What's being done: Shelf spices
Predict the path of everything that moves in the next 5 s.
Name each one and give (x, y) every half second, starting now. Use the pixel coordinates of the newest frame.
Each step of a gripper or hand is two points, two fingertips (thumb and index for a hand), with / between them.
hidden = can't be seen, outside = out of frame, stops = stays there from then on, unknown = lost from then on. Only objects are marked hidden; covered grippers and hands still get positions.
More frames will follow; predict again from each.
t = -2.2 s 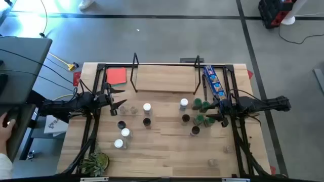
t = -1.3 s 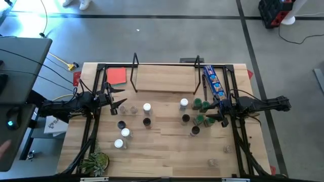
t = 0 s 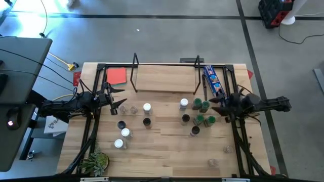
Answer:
robot's right gripper: (212, 107)/(209, 100) (204, 98)/(202, 94) (180, 92)/(182, 85) (177, 102)/(179, 93) (182, 103)/(182, 93) (183, 105)/(183, 95) (185, 107)/(185, 98) (183, 106)/(183, 100) (177, 73)/(179, 67) (184, 70)/(185, 65) (183, 71)/(183, 65)

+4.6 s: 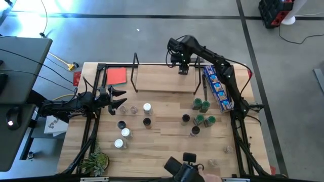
hand on the right: (194, 172)/(200, 167) (191, 167)/(198, 160) outside outside outside outside outside outside outside outside outside
robot's left gripper: (126, 92)/(127, 99) (126, 92)/(127, 99) (126, 92)/(127, 99) (126, 92)/(127, 99) (128, 98)/(127, 105) stops
robot's right gripper: (184, 71)/(185, 66) (183, 72)/(183, 65) (182, 69)/(182, 61) (163, 80)/(163, 71) (133, 112)/(134, 102) (140, 109)/(143, 99) (144, 112)/(147, 102) (143, 109)/(145, 104) (159, 89)/(160, 83) (174, 84)/(176, 78) (177, 81)/(180, 74)

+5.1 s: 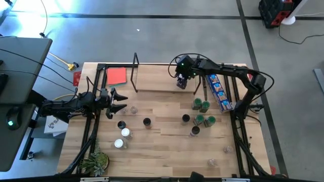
robot's right gripper: (178, 81)/(181, 74) (179, 76)/(183, 70) (177, 77)/(183, 72) (177, 87)/(182, 81) (178, 88)/(182, 82) (183, 83)/(188, 77) (179, 87)/(184, 81) (182, 82)/(187, 76) (181, 81)/(186, 75) (181, 79)/(186, 74) (178, 82)/(182, 75)

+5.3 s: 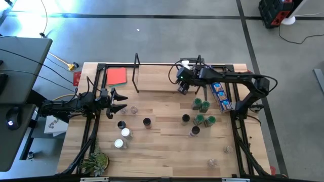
robot's right gripper: (182, 83)/(186, 77) (180, 80)/(183, 75) (174, 79)/(178, 74) (176, 71)/(181, 67) (177, 64)/(182, 59) (190, 62)/(196, 59) (188, 64)/(193, 61) (186, 66)/(192, 62) (186, 65)/(191, 62) (188, 62)/(193, 58) (190, 64)/(195, 60)

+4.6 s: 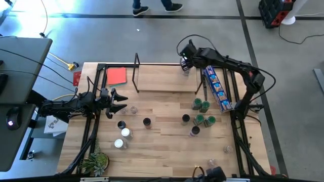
white-capped spice bottle: (127, 134) (127, 134) (127, 134) (127, 134) (127, 134) (127, 134) (127, 134) (126, 133) (125, 130) (139, 121) (155, 114)
robot's left gripper: (128, 99)/(127, 105) (128, 99)/(127, 105) (128, 99)/(127, 105) (128, 99)/(127, 105) (127, 98)/(126, 104) (122, 99)/(121, 106) (121, 96)/(121, 102) (122, 95)/(122, 101) (122, 96)/(122, 101) (122, 97)/(122, 103) (124, 99)/(124, 105)
robot's right gripper: (190, 62)/(196, 59) (190, 64)/(195, 60) (189, 63)/(194, 59) (180, 66)/(185, 61) (137, 123)/(136, 115) (128, 134)/(126, 125) (127, 138)/(126, 128) (125, 139)/(123, 129) (122, 133)/(121, 126) (138, 120)/(138, 113) (154, 113)/(156, 106)

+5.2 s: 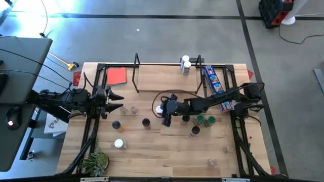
white-capped spice bottle: (160, 112) (162, 112) (164, 111) hidden hidden hidden hidden hidden hidden hidden (188, 74)
robot's left gripper: (124, 98)/(124, 105) (124, 99)/(124, 105) (124, 99)/(124, 105) (124, 99)/(124, 105) (124, 99)/(124, 105) (124, 99)/(124, 105) (124, 99)/(124, 105) (124, 99)/(124, 105) (124, 99)/(124, 105) (131, 98)/(131, 103) (165, 73)/(165, 73)
robot's right gripper: (158, 112)/(160, 106) (161, 114)/(163, 106) (163, 111)/(165, 101) (166, 113)/(167, 103) (168, 109)/(169, 103) (181, 84)/(182, 78) (182, 78)/(184, 72) (183, 77)/(185, 71) (183, 77)/(185, 71) (177, 76)/(180, 69) (188, 89)/(193, 83)

